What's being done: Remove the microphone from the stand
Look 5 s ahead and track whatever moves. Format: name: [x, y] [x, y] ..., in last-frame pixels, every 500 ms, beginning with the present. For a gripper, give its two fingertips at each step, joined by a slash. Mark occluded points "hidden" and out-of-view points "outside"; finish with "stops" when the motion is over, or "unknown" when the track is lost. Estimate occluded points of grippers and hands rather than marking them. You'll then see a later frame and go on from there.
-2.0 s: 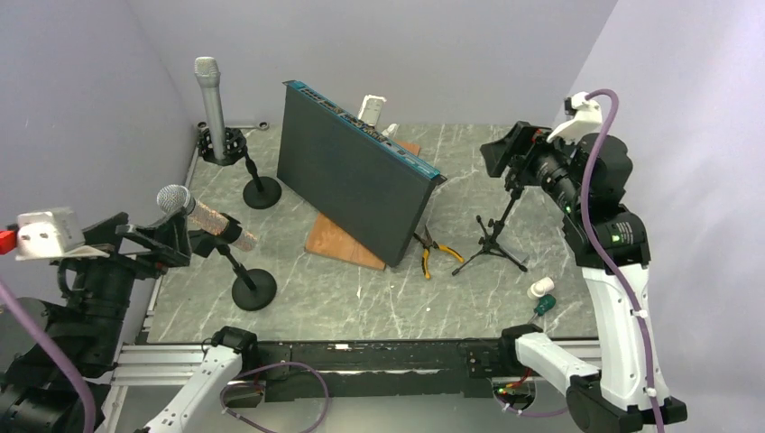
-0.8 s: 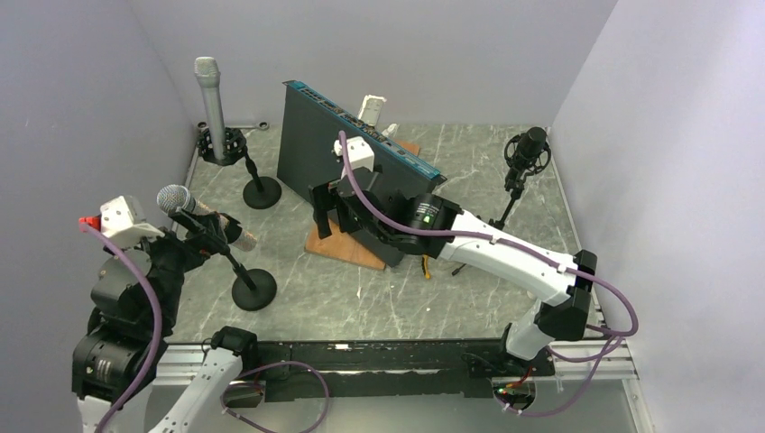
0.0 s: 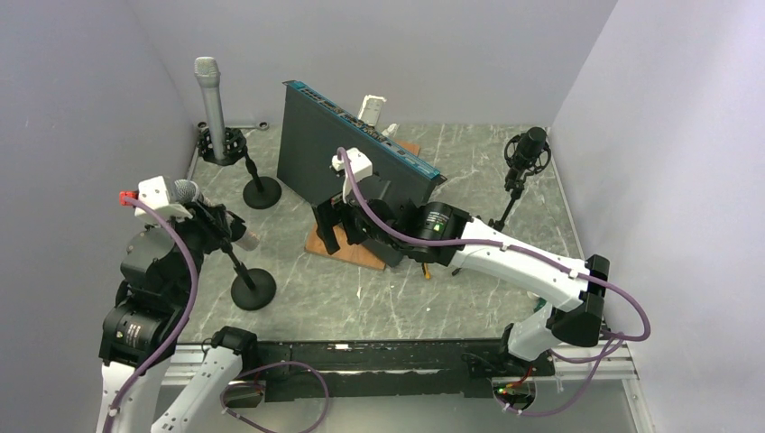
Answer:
glittery rose-gold microphone: [216, 215] [239, 220] [264, 228] [274, 236] [277, 238] hidden [308, 214] [307, 224] [309, 223] [315, 209] [311, 203]
black round-base stand with clip: [243, 264] [267, 268] [289, 276] [298, 281] [299, 281] [305, 278] [316, 276] [318, 281] [318, 280] [319, 272] [319, 267]
robot's left gripper: [203, 210]/[222, 205] [238, 213]/[254, 211] [265, 210]/[279, 209] [251, 214]/[284, 218] [194, 241]/[236, 244] [220, 254]/[257, 254] [272, 244]/[301, 264] [303, 230]/[321, 257] [310, 245]/[317, 258] [307, 239]/[316, 252] [308, 235]/[318, 250]
robot's right gripper: [318, 231]/[354, 210] [317, 232]/[352, 211] [313, 242]/[347, 217] [287, 262]/[321, 226] [261, 249]/[297, 219] [276, 233]/[291, 219] [301, 225]/[309, 208] [299, 234]/[304, 216] [300, 234]/[305, 216] [302, 219]/[310, 202] [307, 209]/[319, 194]

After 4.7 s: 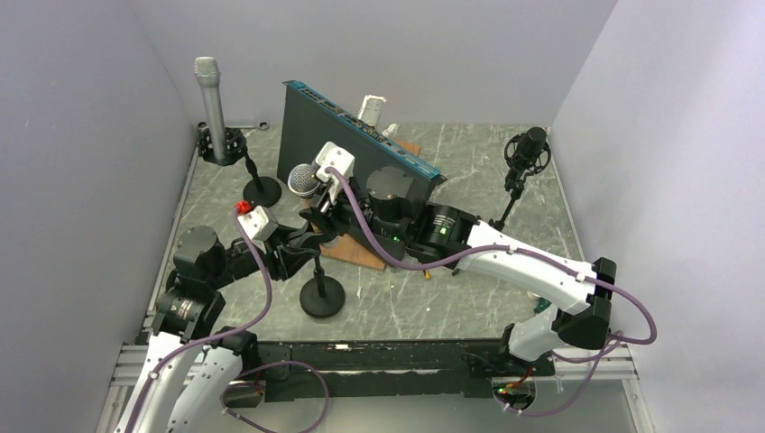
glittery rose-gold microphone: [316, 201] [308, 205] [301, 208] [298, 206] [299, 208] [296, 210] [297, 195] [300, 175] [302, 154] [358, 236] [373, 285]
black round-base stand with clip: [318, 267] [320, 267] [330, 266] [330, 262] [326, 265] [309, 274] [304, 276] [304, 275] [305, 274] [275, 244] [252, 250]
robot's left gripper: [307, 235]/[317, 249] [309, 234]/[319, 249] [312, 235]/[322, 251] [311, 231]/[321, 246] [307, 236]/[318, 252] [294, 231]/[317, 258] [297, 236]/[317, 265] [308, 244]/[316, 256] [299, 236]/[312, 252] [249, 210]/[272, 215] [214, 221]/[237, 217]
robot's right gripper: [302, 207]/[313, 192] [297, 215]/[305, 197] [285, 218]/[291, 199] [281, 213]/[287, 194] [286, 220]/[294, 201] [280, 221]/[287, 202] [281, 224]/[289, 205] [280, 215]/[288, 196] [277, 162]/[290, 141] [348, 235]/[359, 222] [362, 286]/[370, 274]

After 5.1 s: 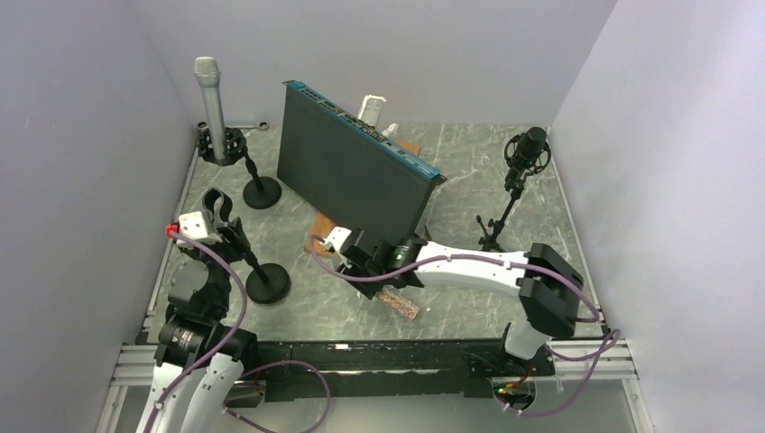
glittery rose-gold microphone: [375, 292] [372, 292] [372, 292] [372, 292] [364, 281] [362, 277] [365, 280] stops
black round-base stand with clip: [249, 251] [252, 257] [252, 257] [252, 257] [252, 256] [254, 254] [236, 252] [213, 245] [202, 244] stops
robot's left gripper: [214, 222]/[237, 217] [200, 225]/[240, 213] [198, 221]/[236, 207] [215, 223]/[241, 221] [233, 225]/[238, 224] [236, 235]/[244, 234] [226, 235]/[235, 232] [197, 225]/[205, 222] [176, 219]/[184, 214] [159, 222]/[194, 196] [166, 130]/[209, 116]
robot's right gripper: [360, 289]/[368, 276] [356, 294]/[364, 282] [357, 294]/[364, 283] [357, 294]/[364, 282] [351, 285]/[358, 273] [348, 280]/[355, 268] [349, 283]/[357, 270] [346, 293]/[361, 266] [344, 292]/[359, 260] stops

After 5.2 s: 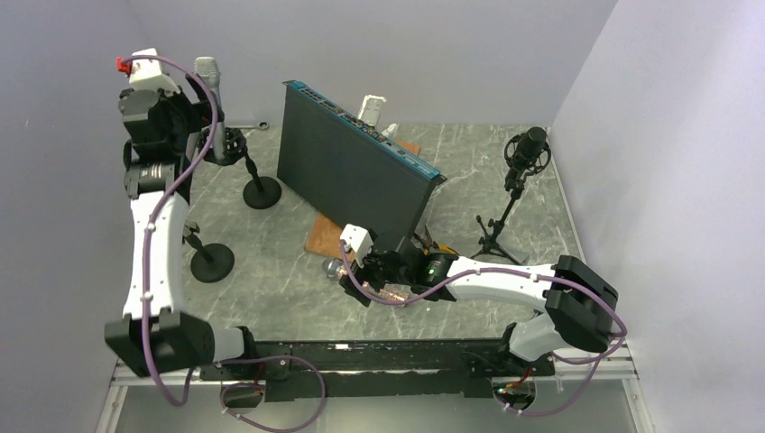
silver microphone: [212, 108] [208, 107] [197, 88] [220, 143] [284, 223] [324, 258] [322, 255] [320, 259] [320, 260] [330, 271] [337, 294]
robot's left gripper: [171, 105]/[212, 94] [202, 104]/[222, 101] [195, 77]/[211, 77] [203, 119]/[218, 119] [308, 240]/[316, 240] [334, 246]/[341, 248] [331, 242]/[335, 246] [328, 246]/[331, 248] [319, 248]/[330, 249] [268, 262]/[287, 255] [237, 266]/[262, 260]
robot's right gripper: [345, 290]/[361, 258] [345, 290]/[362, 258] [344, 292]/[361, 261] [344, 286]/[362, 256] [373, 283]/[394, 254] [340, 278]/[359, 253] [323, 299]/[335, 287] [321, 289]/[326, 282] [320, 288]/[324, 282] [336, 288]/[342, 281] [348, 314]/[354, 306]

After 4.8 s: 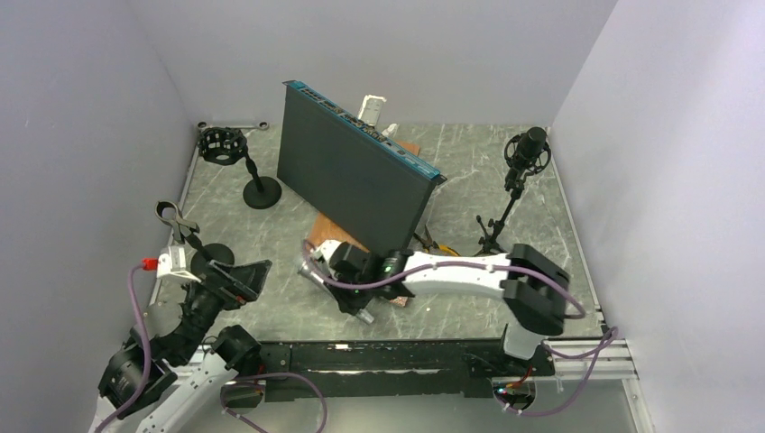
robot's left gripper: [244, 267]/[268, 260] [234, 263]/[264, 256] [227, 250]/[262, 245] [229, 249]/[266, 246] [228, 211]/[271, 209] [207, 125]/[246, 118] [221, 126]/[248, 121] [233, 134]/[251, 131] [235, 138]/[250, 136] [237, 146]/[250, 142] [243, 158]/[255, 154]
robot's right gripper: [343, 308]/[350, 300] [356, 311]/[361, 302] [354, 312]/[364, 297] [345, 311]/[360, 288] [348, 302]/[370, 270] [363, 295]/[388, 264] stops

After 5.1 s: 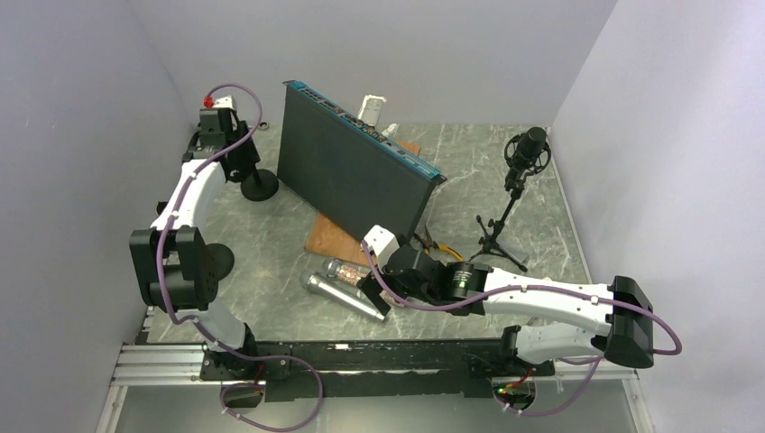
black microphone: [527, 151] [527, 151] [527, 151] [527, 151] [527, 151] [527, 151] [527, 151] [519, 150] [486, 147] [471, 150] [471, 150]
black tripod stand with shock mount: [504, 215] [504, 215] [504, 215] [504, 215] [504, 215] [504, 215] [504, 215] [499, 211] [482, 206] [473, 208] [473, 208]
robot's left gripper: [244, 161]/[256, 157] [236, 158]/[267, 151] [247, 151]/[283, 153] [281, 152]/[318, 169] [293, 158]/[330, 179] [301, 162]/[338, 186] [303, 164]/[339, 188] [302, 165]/[339, 189] [309, 171]/[344, 196] [363, 144]/[395, 173] [440, 116]/[468, 143]
robot's right gripper: [368, 293]/[393, 263] [371, 272]/[401, 247] [411, 214]/[452, 203] [471, 170]/[518, 175] [497, 195]/[539, 208] [496, 213]/[522, 222] [504, 203]/[518, 207] [503, 197]/[507, 197] [478, 191]/[481, 190] [466, 195]/[469, 194] [467, 194]/[470, 193]

